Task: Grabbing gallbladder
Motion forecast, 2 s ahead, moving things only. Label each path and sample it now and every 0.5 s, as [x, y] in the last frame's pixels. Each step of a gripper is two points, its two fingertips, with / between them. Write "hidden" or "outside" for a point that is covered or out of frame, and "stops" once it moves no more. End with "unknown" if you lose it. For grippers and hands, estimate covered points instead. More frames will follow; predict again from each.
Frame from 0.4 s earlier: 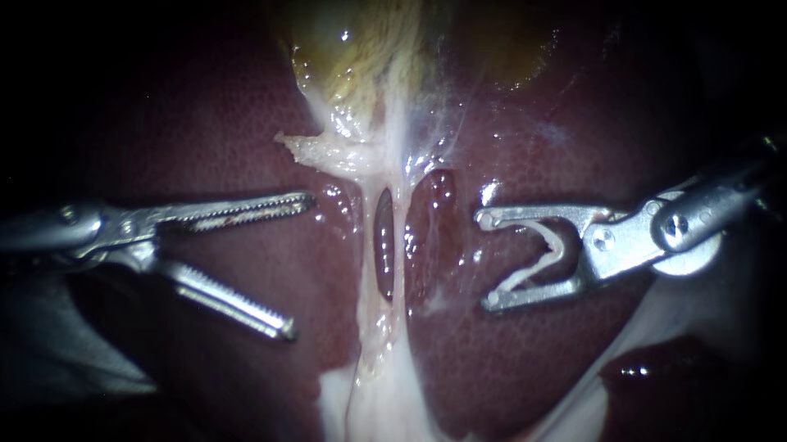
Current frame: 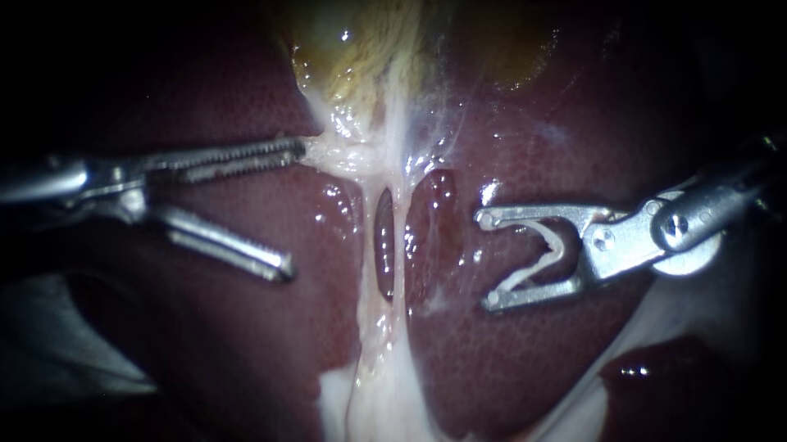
left gripper: [303, 149]/[291, 271] [307, 95]/[303, 198] [320, 136]/[320, 180] [314, 152]/[318, 161] [295, 139]/[299, 149]

